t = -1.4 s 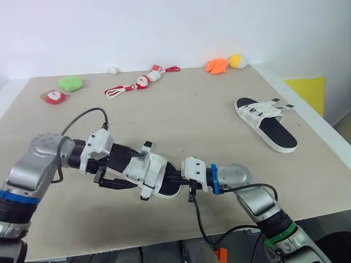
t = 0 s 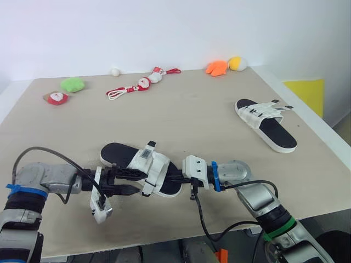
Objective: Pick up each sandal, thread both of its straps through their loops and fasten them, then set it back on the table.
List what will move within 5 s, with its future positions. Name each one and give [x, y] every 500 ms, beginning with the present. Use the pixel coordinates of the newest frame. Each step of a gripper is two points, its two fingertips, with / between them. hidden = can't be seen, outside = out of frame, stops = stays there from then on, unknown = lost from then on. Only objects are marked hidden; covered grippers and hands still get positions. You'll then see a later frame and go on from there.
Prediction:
left gripper: [140, 191]/[148, 176] [145, 193]/[151, 181] [151, 195]/[154, 186] [152, 203]/[156, 196] [153, 210]/[155, 206] [160, 200]/[161, 197] [171, 173]/[172, 171] [172, 160]/[173, 158] [173, 146]/[174, 144] [172, 143]/[173, 141] [171, 146]/[171, 144]

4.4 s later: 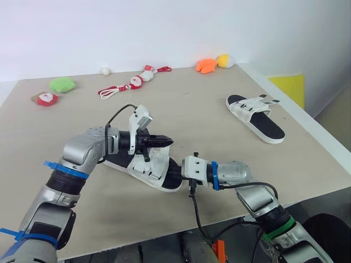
white and black strap sandal: [141, 167] [141, 167] [141, 167] [141, 167] [141, 167] [142, 168] [146, 174] [148, 179] [146, 176] [147, 169] [147, 162]
left gripper: [173, 142]/[173, 141] [171, 145]/[172, 144] [169, 147]/[170, 146] [168, 150]/[168, 149] [167, 154]/[166, 151] [165, 155]/[160, 145] [154, 148]/[150, 128] [143, 147]/[140, 119] [136, 173]/[141, 150] [144, 161]/[147, 148] [151, 150]/[153, 146]
right gripper: [166, 172]/[167, 176] [166, 172]/[167, 176] [166, 172]/[167, 176] [166, 172]/[167, 176] [166, 172]/[167, 176] [167, 173]/[169, 175] [176, 177]/[179, 170] [185, 177]/[188, 161] [192, 154]/[195, 131] [188, 150]/[192, 126] [185, 147]/[189, 121]

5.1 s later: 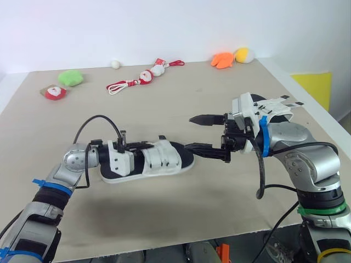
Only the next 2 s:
white and black strap sandal: [147, 161] [110, 136] [87, 130] stops
left gripper: [153, 148]/[154, 145] [114, 120]/[111, 117] [91, 113]/[88, 111] [97, 116]/[80, 111] [104, 122]/[87, 116]
right gripper: [184, 146]/[189, 120] [175, 148]/[180, 121] [170, 146]/[175, 119] [171, 145]/[176, 120] [178, 140]/[186, 119]

